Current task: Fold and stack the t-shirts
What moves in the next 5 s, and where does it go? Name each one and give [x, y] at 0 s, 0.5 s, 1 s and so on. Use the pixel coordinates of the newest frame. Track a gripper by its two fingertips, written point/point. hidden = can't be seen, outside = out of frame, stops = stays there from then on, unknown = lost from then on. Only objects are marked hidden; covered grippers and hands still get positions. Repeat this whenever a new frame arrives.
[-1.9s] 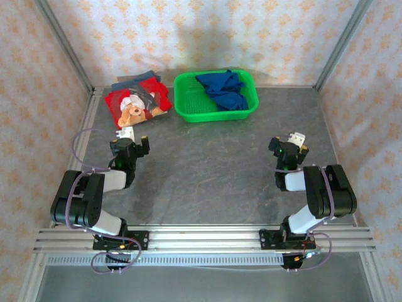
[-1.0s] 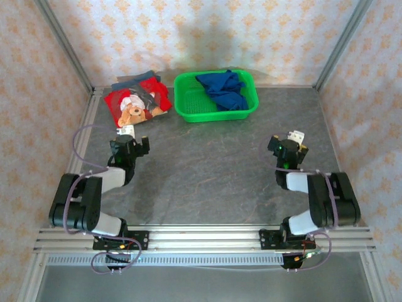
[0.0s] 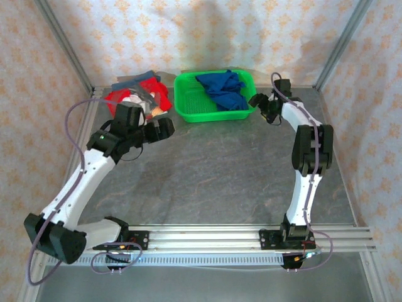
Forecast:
green plastic basket: [215, 96] [215, 100] [221, 118] [239, 114] [256, 110] [282, 106] [308, 104] stops
blue panda-print t-shirt: [224, 90] [225, 94] [225, 110] [205, 93] [185, 76] [168, 92] [173, 132] [189, 152] [198, 162] stops
robot's left gripper: [149, 133]/[171, 127] [155, 133]/[175, 126] [210, 124]/[229, 123] [226, 148]/[234, 148] [222, 101]/[222, 101] [158, 74]/[158, 74] [176, 119]/[176, 119] [194, 139]/[195, 139] [182, 136]/[197, 131] [155, 171]/[168, 164] [164, 166]/[172, 162]
robot's right gripper: [250, 104]/[262, 115] [252, 108]/[253, 110] [255, 141]/[257, 143] [263, 155]/[265, 157] [269, 147]/[270, 150] [289, 140]/[289, 143] [304, 141]/[302, 143] [305, 128]/[298, 140] [277, 123]/[275, 144] [238, 159]/[250, 172] [225, 178]/[234, 183]

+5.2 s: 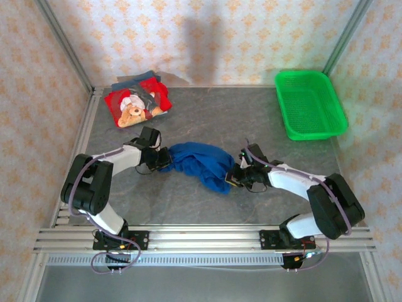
blue panda-print t-shirt: [199, 163] [200, 145] [202, 127] [202, 125] [205, 133] [203, 126] [221, 112] [240, 106] [261, 108] [283, 110] [289, 118]
robot's left gripper: [169, 162]/[169, 162] [154, 120]/[154, 120] [137, 102]/[137, 102] [124, 94]/[124, 94] [134, 124]/[134, 124] [124, 103]/[124, 103] [141, 90]/[141, 90] [147, 69]/[147, 69] [172, 90]/[172, 90] [196, 101]/[196, 101] [187, 104]/[187, 104]
robot's right gripper: [227, 179]/[228, 180] [243, 132]/[243, 132] [261, 106]/[262, 106] [269, 94]/[269, 94] [260, 90]/[260, 91] [297, 68]/[297, 68] [320, 53]/[320, 54] [369, 24]/[369, 24] [378, 18]/[378, 19] outside outside

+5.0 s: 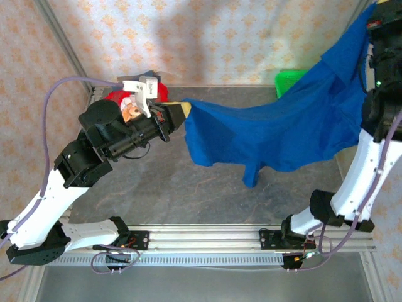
blue panda-print t-shirt: [294, 116] [218, 134] [205, 142] [201, 145] stops
robot's left gripper: [188, 103]/[188, 103] [161, 122]/[161, 122] [151, 146]/[151, 146] [150, 161]/[150, 161] [146, 166]/[156, 162] [137, 180]/[152, 169] [138, 196]/[152, 184] [142, 197]/[154, 188] [142, 198]/[153, 191] [146, 197]/[157, 191] [149, 197]/[157, 195]
robot's right gripper: outside [257, 42]/[257, 42] [228, 74]/[231, 76] [230, 110]/[243, 116] [234, 165]/[245, 172] [235, 167]/[241, 171] [236, 169]/[241, 172] [239, 175]/[239, 175] stops

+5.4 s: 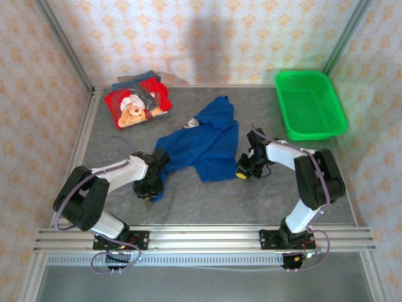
blue panda-print t-shirt: [200, 145] [197, 138] [188, 110] [198, 103] [206, 87] [208, 66] [217, 67] [205, 136] [202, 145] stops
robot's left gripper: [151, 197]/[153, 196] [144, 145]/[144, 145] [104, 70]/[104, 70] [94, 40]/[94, 40] [111, 11]/[111, 11] outside [120, 42]/[120, 42] [135, 164]/[135, 164] [127, 190]/[128, 190] [122, 202]/[132, 191] [127, 201]/[135, 191]
robot's right gripper: [239, 175]/[239, 175] [244, 137]/[244, 137] [287, 63]/[287, 63] [317, 25]/[317, 25] outside outside [332, 40]/[331, 40] [286, 166]/[286, 166] [281, 194]/[281, 194] [280, 192]/[284, 202] [275, 195]/[279, 204]

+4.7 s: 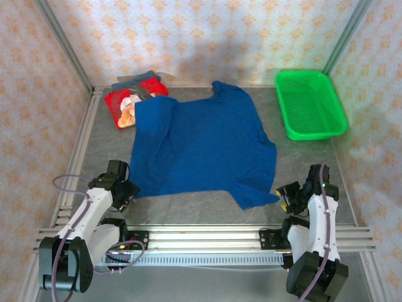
blue panda-print t-shirt: [202, 146] [202, 146] [201, 147] [200, 148] [200, 148] [200, 148] [200, 148] [200, 148] [200, 148] [201, 145] [201, 137]
robot's left gripper: [125, 203]/[134, 192] [127, 202]/[134, 192] [127, 202]/[133, 195] [130, 198]/[130, 198] [130, 198]/[130, 198] [130, 198]/[130, 198] [130, 198]/[130, 198] [130, 198]/[130, 198] [131, 192]/[131, 192] [130, 172]/[130, 172] [128, 165]/[128, 165]
robot's right gripper: [278, 194]/[282, 204] [274, 196]/[277, 204] [275, 193]/[278, 201] [276, 197]/[276, 197] [273, 192]/[276, 200] [271, 197]/[275, 205] [272, 196]/[277, 204] [272, 201]/[274, 204] [277, 189]/[277, 190] [274, 176]/[275, 176] [271, 143]/[271, 143]

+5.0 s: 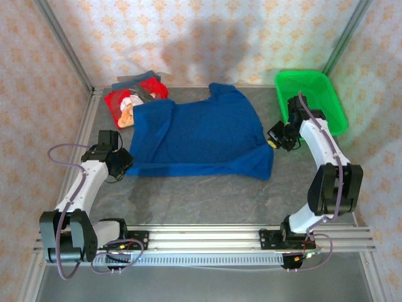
robot's left gripper: [128, 165]/[128, 165] [127, 162]/[127, 162] [128, 158]/[128, 158] [129, 153]/[129, 153] [120, 150]/[131, 139] [126, 168]/[136, 157] [131, 169]/[138, 160] [130, 170]/[135, 164] [129, 171]/[134, 166] [129, 170]/[137, 162] [118, 160]/[129, 149]
robot's right gripper: [271, 143]/[271, 144] [266, 129]/[267, 129] [262, 121]/[262, 121] [259, 119]/[259, 119] [251, 110]/[255, 113] [254, 123]/[266, 131] [259, 150]/[266, 156] [266, 150]/[266, 150] [275, 163]/[275, 163] [269, 162]/[277, 166] [253, 151]/[261, 157]

